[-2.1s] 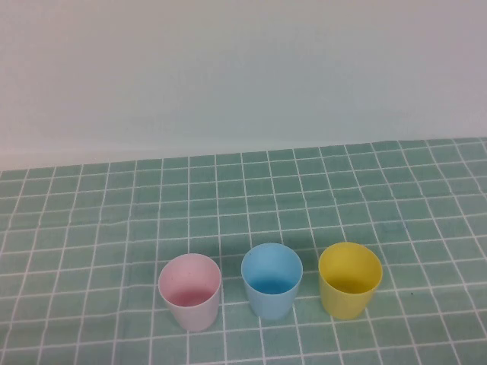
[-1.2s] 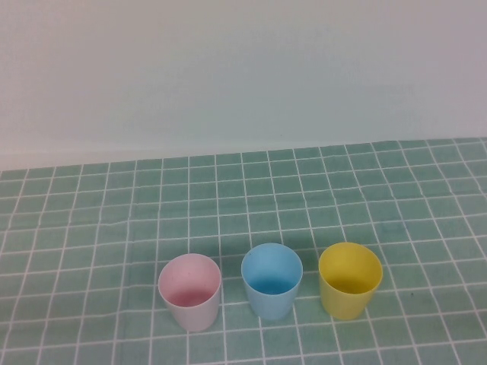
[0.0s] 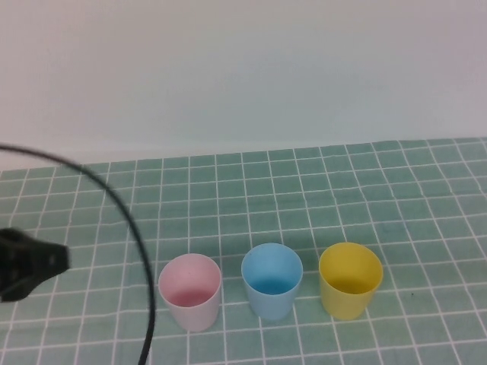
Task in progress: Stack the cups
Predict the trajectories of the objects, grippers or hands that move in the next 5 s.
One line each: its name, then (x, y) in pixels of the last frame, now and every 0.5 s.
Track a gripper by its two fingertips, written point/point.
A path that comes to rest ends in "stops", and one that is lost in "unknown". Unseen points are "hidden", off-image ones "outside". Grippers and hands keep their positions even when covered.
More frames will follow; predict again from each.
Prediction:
pink cup: (190, 292) (189, 292) (187, 293) (186, 293) (221, 279) (256, 265) (271, 266) (272, 272) stops
yellow cup: (350, 280) (350, 280) (350, 280) (350, 280) (350, 280) (350, 280) (350, 280) (350, 280) (350, 280) (350, 280) (356, 268)
robot's left gripper: (50, 280)/(71, 279) (134, 247)/(155, 253) (156, 274)/(176, 281) (159, 283)/(160, 283) (211, 195)/(212, 196) (245, 237)/(245, 237) (241, 237)/(253, 243) (177, 169)/(177, 169) (106, 275)/(106, 275) (85, 287)/(86, 287) (94, 272)/(94, 272)
robot's right gripper: outside outside outside outside outside outside outside outside outside (373, 249)/(395, 236) (358, 276)/(375, 267)

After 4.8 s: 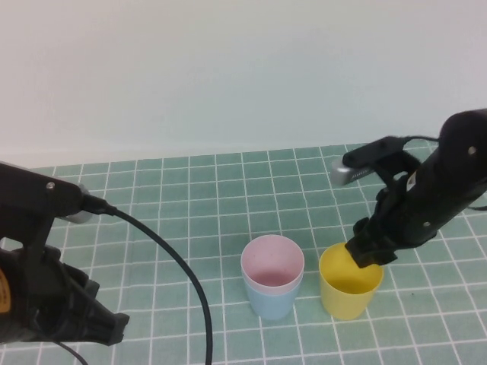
yellow cup: (350, 280) (366, 251) (288, 200) (276, 236) (272, 256) (272, 265) stops
robot's left gripper: (86, 281)/(86, 281) (92, 242)/(92, 242) (73, 234)/(74, 234) (70, 231)/(70, 231) (66, 226)/(67, 226) outside outside outside outside outside outside
robot's right gripper: (358, 266)/(381, 253) (379, 246)/(380, 245) (303, 185)/(305, 183) (284, 234)/(286, 232) (281, 241)/(295, 230) (340, 135)/(341, 135) (379, 103)/(379, 103) outside outside outside outside

